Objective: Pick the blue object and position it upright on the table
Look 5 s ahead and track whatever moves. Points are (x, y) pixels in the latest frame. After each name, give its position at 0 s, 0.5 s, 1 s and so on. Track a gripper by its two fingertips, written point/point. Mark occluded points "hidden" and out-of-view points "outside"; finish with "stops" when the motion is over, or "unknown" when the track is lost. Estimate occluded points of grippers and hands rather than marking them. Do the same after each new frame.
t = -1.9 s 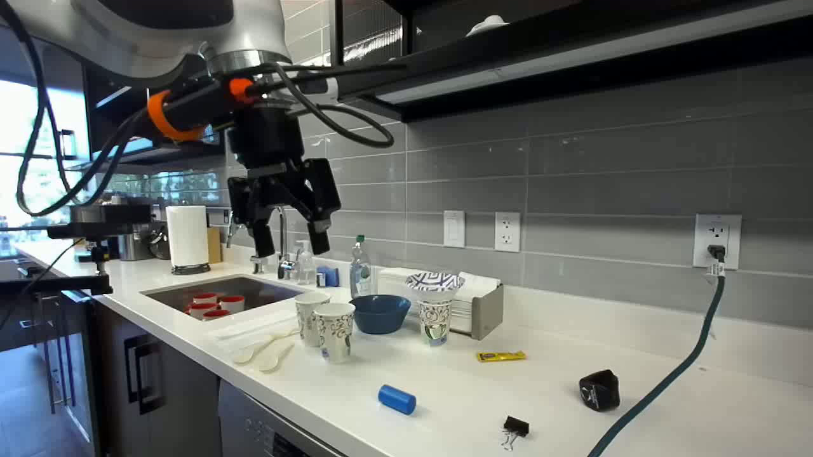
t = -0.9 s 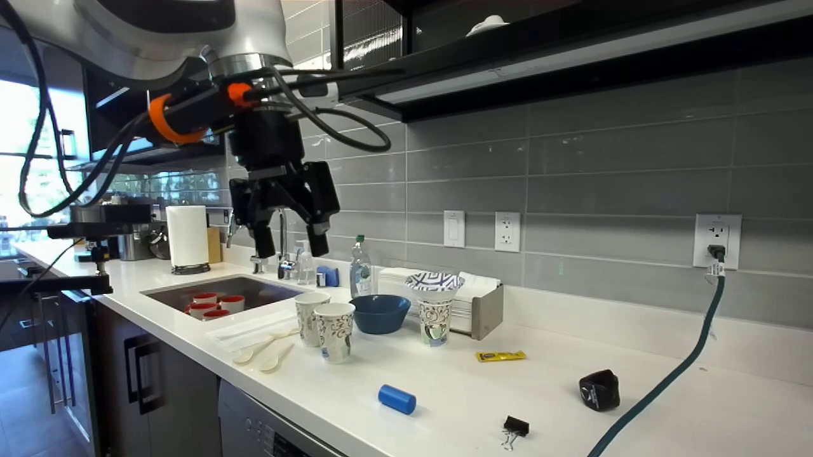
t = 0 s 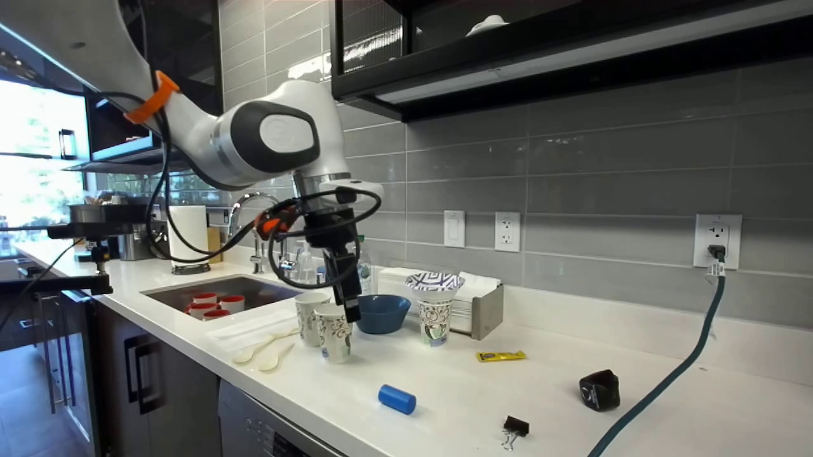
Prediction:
blue cylinder: (396, 400) (396, 400) (396, 400) (396, 400) (396, 400) (397, 400) (400, 399) (405, 382) (414, 361) (413, 360) (420, 356)
gripper: (354, 318)/(343, 303) (365, 332)/(363, 314) (366, 341)/(367, 321) (372, 385)/(385, 356) (386, 406)/(405, 373) (395, 406)/(413, 379) (405, 408)/(413, 396) (412, 391)/(417, 380) (426, 361)/(425, 351) (423, 362)/(422, 352) (432, 355)/(426, 345)

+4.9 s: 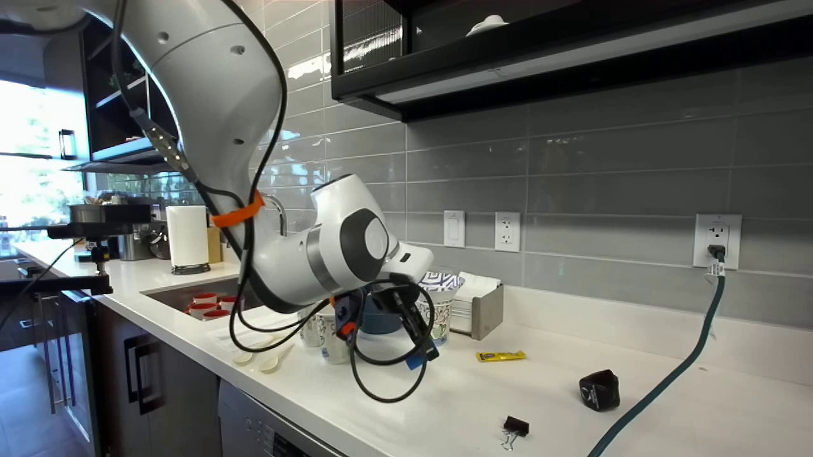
blue cylinder: (422, 355) (411, 359) (396, 347) hidden hidden hidden (409, 341) (414, 338) (417, 340) stops
gripper: (432, 356)/(427, 346) (422, 358)/(412, 349) (402, 343)/(390, 336) (403, 340)/(391, 333) (404, 341)/(391, 334) (404, 334)/(391, 329) (417, 332)/(404, 327) (421, 330)/(408, 326) (424, 332)/(412, 328) stops

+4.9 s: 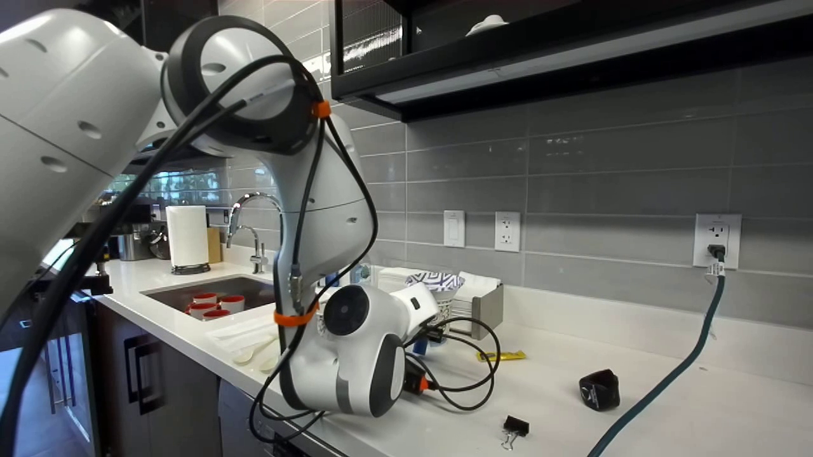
gripper: (427, 334)/(414, 331) (428, 332)/(415, 329) (434, 335)/(410, 328) (430, 334)/(418, 331) (437, 326)/(424, 322) (440, 337)/(427, 332) (439, 338)/(424, 332) (450, 342)/(417, 330) (450, 331)/(412, 322) (428, 335)/(389, 325) (410, 321)/(370, 309)

